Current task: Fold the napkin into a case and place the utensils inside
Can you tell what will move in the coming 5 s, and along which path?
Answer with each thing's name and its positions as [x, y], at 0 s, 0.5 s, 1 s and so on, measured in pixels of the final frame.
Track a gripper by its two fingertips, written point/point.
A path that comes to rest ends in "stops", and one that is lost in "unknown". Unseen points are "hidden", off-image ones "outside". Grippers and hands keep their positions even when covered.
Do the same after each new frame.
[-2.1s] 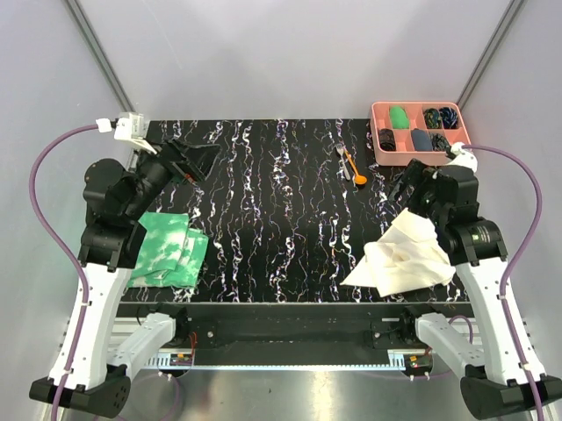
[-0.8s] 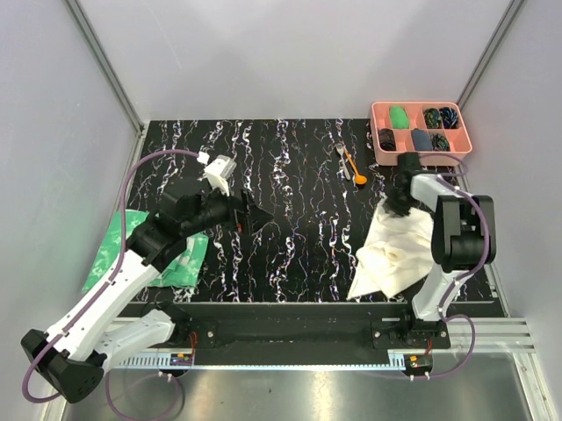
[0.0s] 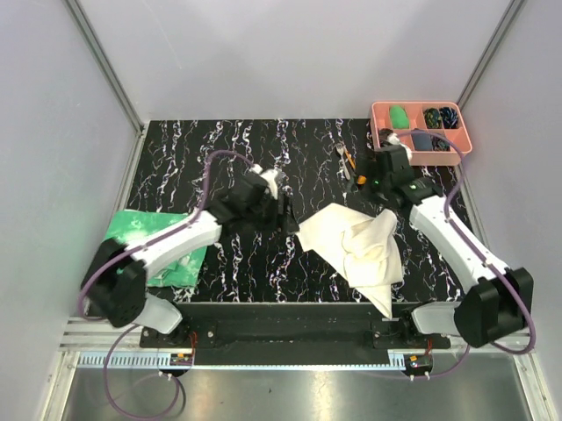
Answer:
white cloth napkin: [357, 249] [357, 249] [357, 249] [351, 241] [340, 226] [312, 201] [293, 209] [281, 219] [270, 229] [270, 229] [277, 223]
robot's left gripper: [278, 227]/[298, 229] [300, 240]/[311, 240] [294, 246]/[307, 244] [304, 239]/[307, 238] [295, 207]/[295, 207] [242, 163]/[242, 163] [192, 173]/[192, 173] [189, 163]/[189, 163] [179, 175]/[198, 154] [249, 210]/[269, 200] [274, 205]/[291, 193]
robot's right gripper: [346, 187]/[372, 198] [383, 211]/[410, 225] [386, 214]/[413, 228] [385, 215]/[410, 227] [383, 212]/[383, 212] [392, 164]/[392, 164] [398, 153]/[398, 153] [315, 118]/[318, 119] [312, 142]/[335, 148] [338, 214]/[359, 222] [357, 221]/[376, 233]

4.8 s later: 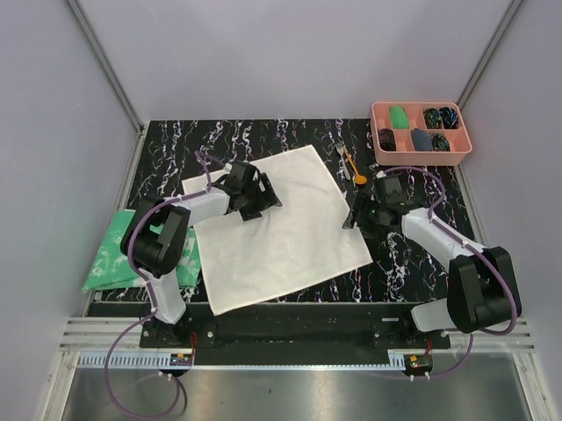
white cloth napkin: [270, 229] [286, 216] stops
robot's left gripper: [261, 216]/[280, 205] [278, 202]/[295, 190] [239, 239]/[261, 228] [210, 270]/[234, 257] [209, 288]/[233, 276] [216, 296]/[228, 290] [221, 297]/[230, 291] [234, 286]/[234, 286] [220, 287]/[226, 282] [218, 293]/[229, 285] [222, 297]/[231, 291]
robot's right gripper: [343, 225]/[364, 234] [368, 228]/[383, 241] [378, 244]/[387, 252] [375, 250]/[384, 258] [379, 252]/[379, 252] [380, 249]/[380, 249] [379, 247]/[379, 247] [377, 245]/[377, 245] [369, 233]/[369, 233] stops

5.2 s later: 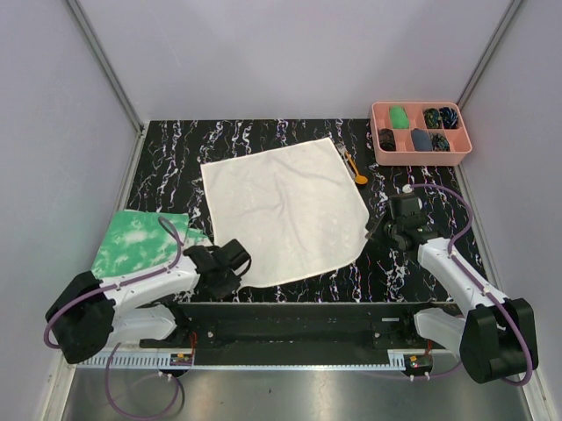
white cloth napkin: [284, 215] [284, 215] [284, 215] [284, 215] [284, 211] [279, 200] [284, 197] [317, 231] [291, 237] [295, 226] [296, 237]
robot's left gripper: [230, 293]/[233, 290] [227, 281]/[227, 281] [216, 292]/[230, 283] [220, 295]/[232, 286] [233, 280]/[233, 280] [218, 241]/[218, 241] [184, 170]/[184, 170] [178, 168]/[178, 168] [200, 166]/[200, 166] [223, 165]/[223, 165] [217, 193]/[217, 193]
robot's right gripper: [368, 236]/[368, 236] [368, 236]/[368, 236] [367, 235]/[367, 235] [366, 235]/[366, 235] [366, 235]/[366, 235] [367, 210]/[367, 210] [400, 146]/[400, 146] [453, 154]/[453, 154] [384, 146]/[384, 146] [370, 150]/[370, 150] [369, 181]/[369, 181]

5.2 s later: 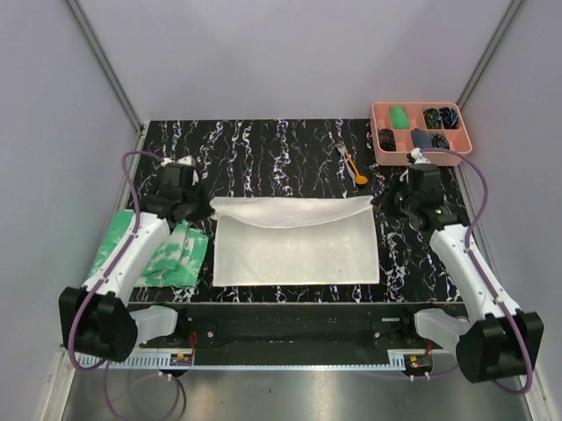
robot's left gripper: [213, 211]/[213, 211] [214, 241]/[214, 241] [217, 256]/[217, 256] [217, 261]/[217, 261] [218, 270]/[218, 270] [219, 273]/[219, 273] [219, 276]/[219, 276] [213, 277]/[223, 272] [222, 278]/[226, 276] [220, 282]/[226, 278] [261, 239]/[262, 238]
robot's right gripper: [374, 201]/[374, 201] [375, 239]/[375, 239] [374, 258]/[374, 258] [383, 271]/[383, 271] [383, 274]/[383, 274] [381, 275]/[381, 275] [380, 275]/[381, 276] [379, 263]/[391, 275] [381, 266]/[385, 270] [380, 263]/[390, 271] [367, 228]/[389, 239]

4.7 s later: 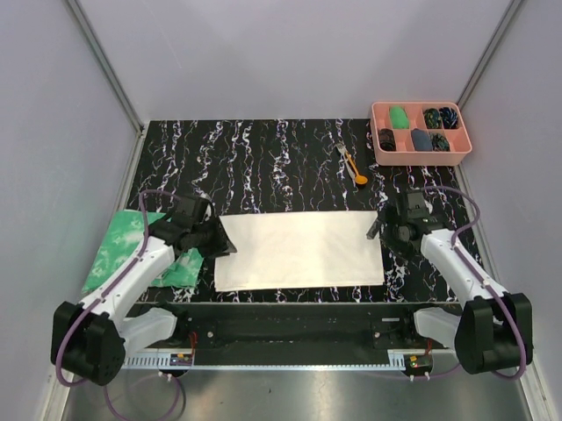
white cloth napkin: [299, 251] [299, 251] [299, 251] [298, 248] [298, 247] [298, 247] [298, 247] [297, 247] [304, 246] [304, 245] [284, 246]
robot's left gripper: [230, 253]/[236, 250] [281, 226]/[281, 226] [244, 220]/[244, 220] [226, 218]/[226, 218] [240, 204]/[241, 204] [273, 220]/[274, 219] [273, 219]/[276, 218] [273, 217]/[276, 216] [278, 224]/[281, 224] [265, 226]/[267, 225] [234, 228]/[237, 227]
robot's right gripper: [369, 236]/[392, 252] [371, 229]/[383, 234] [362, 211]/[368, 214] [364, 209]/[371, 211] [367, 204]/[392, 213] [367, 233]/[386, 240] [367, 238]/[381, 243] [369, 238]/[369, 238] [383, 231]/[383, 231] [359, 220]/[359, 220] [283, 232]/[283, 232]

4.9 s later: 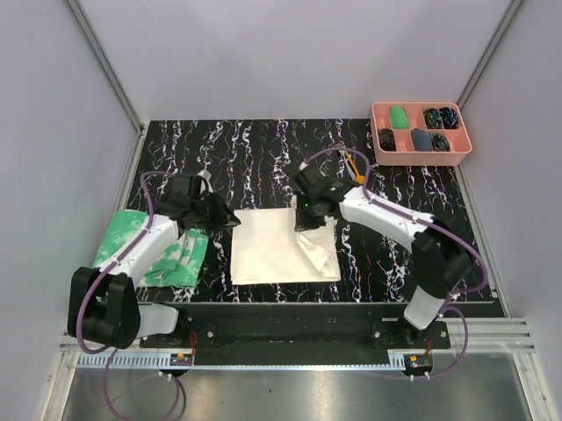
white cloth napkin: [285, 246] [280, 246] [274, 246] [273, 246] [271, 246] [270, 246] [271, 246] [271, 246] [271, 244] [271, 241] [277, 248]
robot's left gripper: [237, 224]/[240, 222] [232, 239]/[233, 238] [234, 255]/[235, 254] [234, 255]/[235, 255] [232, 255]/[234, 254] [233, 235]/[238, 232] [238, 267]/[240, 266] [240, 223]/[243, 221] [235, 217]/[237, 215] [233, 211]/[235, 209] [232, 226]/[234, 224]
robot's right gripper: [297, 228]/[297, 228] [263, 230]/[263, 230] [251, 233]/[251, 233] [245, 235]/[245, 235] [240, 235]/[245, 237] [273, 220]/[283, 225] [299, 275]/[301, 276] [296, 234]/[297, 235] [302, 207]/[303, 208] [311, 204]/[316, 207] [306, 262]/[310, 263]

